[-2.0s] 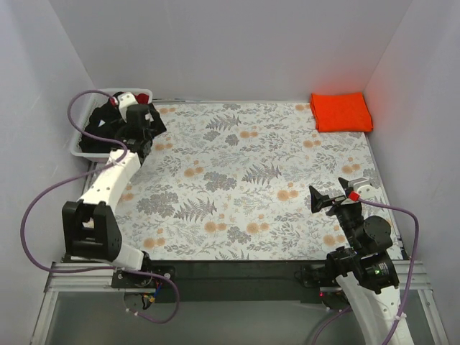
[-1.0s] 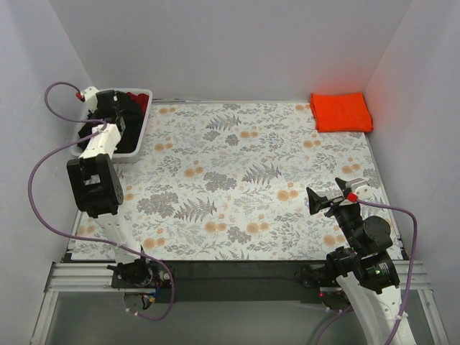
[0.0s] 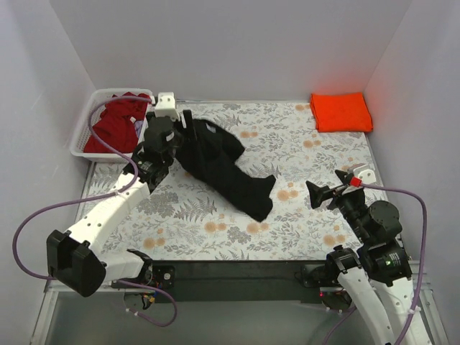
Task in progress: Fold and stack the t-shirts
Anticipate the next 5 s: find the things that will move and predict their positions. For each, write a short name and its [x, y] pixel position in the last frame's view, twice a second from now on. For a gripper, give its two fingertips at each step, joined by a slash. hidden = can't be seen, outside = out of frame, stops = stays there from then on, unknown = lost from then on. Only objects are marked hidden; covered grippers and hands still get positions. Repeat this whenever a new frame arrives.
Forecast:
black t-shirt: [221, 166] [219, 171] [218, 172] [218, 172] [219, 174] [229, 185] [224, 206] [222, 209] [222, 209] [224, 208] [235, 198]
robot's left gripper: [170, 122]/[192, 121] [162, 173]/[183, 170] [162, 177]/[183, 174] [162, 177]/[183, 174] [161, 176]/[182, 172] [145, 170]/[164, 163] [143, 171]/[163, 163] [199, 191]/[218, 194] [209, 216]/[226, 225] [215, 218]/[216, 219] [186, 174]/[188, 174]
robot's right gripper: [307, 180]/[333, 170] [274, 192]/[292, 185] [252, 164]/[263, 162] [231, 153]/[241, 152] [229, 148]/[229, 148] [206, 147]/[206, 147] [219, 222]/[226, 213] [269, 197]/[278, 195] [262, 198]/[269, 196] [267, 197]/[268, 197] [291, 189]/[291, 189]

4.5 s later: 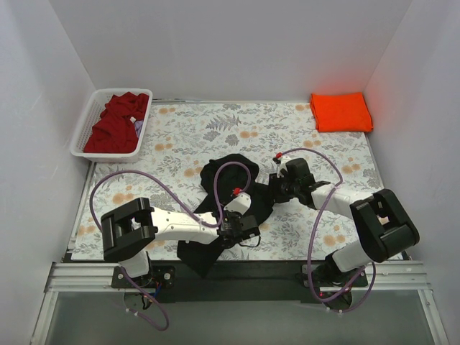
black t-shirt: [223, 209] [235, 199] [231, 195] [227, 193] [231, 191] [244, 188] [244, 188] [242, 186] [230, 179] stops
robot's left gripper: [214, 218]/[217, 220] [195, 180]/[197, 180] [170, 177]/[172, 177] [171, 181]/[173, 180] [163, 183]/[170, 181] [166, 185]/[184, 181] [193, 188]/[211, 193] [202, 186]/[210, 189] [182, 155]/[184, 155] [158, 149]/[160, 148] [159, 148]/[174, 140]
robot's right gripper: [264, 198]/[268, 197] [286, 190]/[286, 190] [314, 181]/[314, 181] [285, 169]/[296, 169] [261, 192]/[272, 189] [293, 171]/[305, 171] [287, 175]/[299, 174] [284, 184]/[296, 183] [283, 180]/[294, 179] [283, 179]/[294, 178] [266, 187]/[277, 184]

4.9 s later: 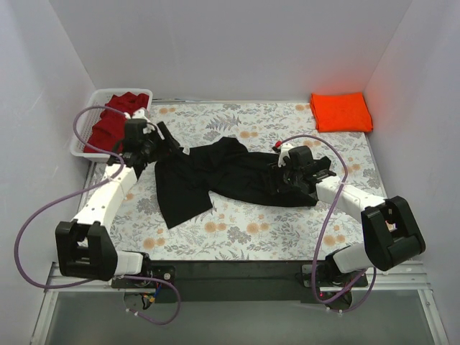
black t-shirt: [230, 178] [231, 178] [230, 178] [228, 178] [229, 184] [231, 190] [234, 179] [232, 164] [227, 157] stops
robot's left gripper: [163, 151]/[178, 144] [171, 198]/[185, 192] [166, 196]/[174, 191] [159, 198]/[168, 192] [157, 199]/[165, 194] [161, 191]/[172, 185] [214, 177]/[226, 176] [221, 157]/[230, 155] [207, 152]/[219, 148] [193, 170]/[207, 166] [172, 187]/[187, 182]
robot's right gripper: [265, 188]/[276, 184] [262, 191]/[273, 187] [269, 190]/[280, 187] [275, 189]/[275, 189] [275, 231]/[277, 230] [281, 213]/[288, 213] [292, 200]/[299, 201] [286, 166]/[292, 166] [275, 154]/[282, 153] [254, 170]/[262, 166] [260, 173]/[260, 173]

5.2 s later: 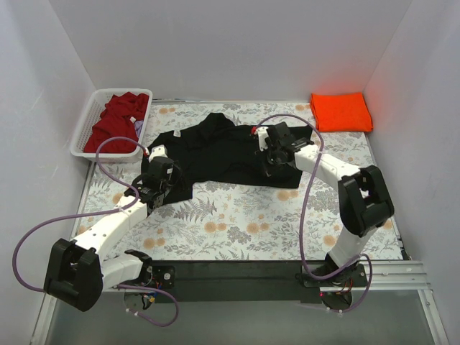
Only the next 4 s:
black t-shirt: [227, 157] [236, 172] [236, 174] [236, 175] [236, 176] [236, 176] [236, 174] [235, 171] [233, 168]
robot's left gripper: [171, 186]/[185, 182] [164, 185]/[178, 179] [162, 186]/[176, 180] [161, 186]/[175, 180] [162, 187]/[176, 180] [168, 182]/[181, 176] [171, 169]/[183, 164] [168, 177]/[179, 171] [164, 193]/[176, 186]
robot's right gripper: [263, 173]/[263, 173] [275, 227]/[278, 226] [279, 201]/[285, 201] [283, 220]/[289, 220] [286, 243]/[294, 243] [289, 207]/[299, 207] [294, 177]/[303, 178] [287, 152]/[295, 153] [276, 129]/[284, 130]

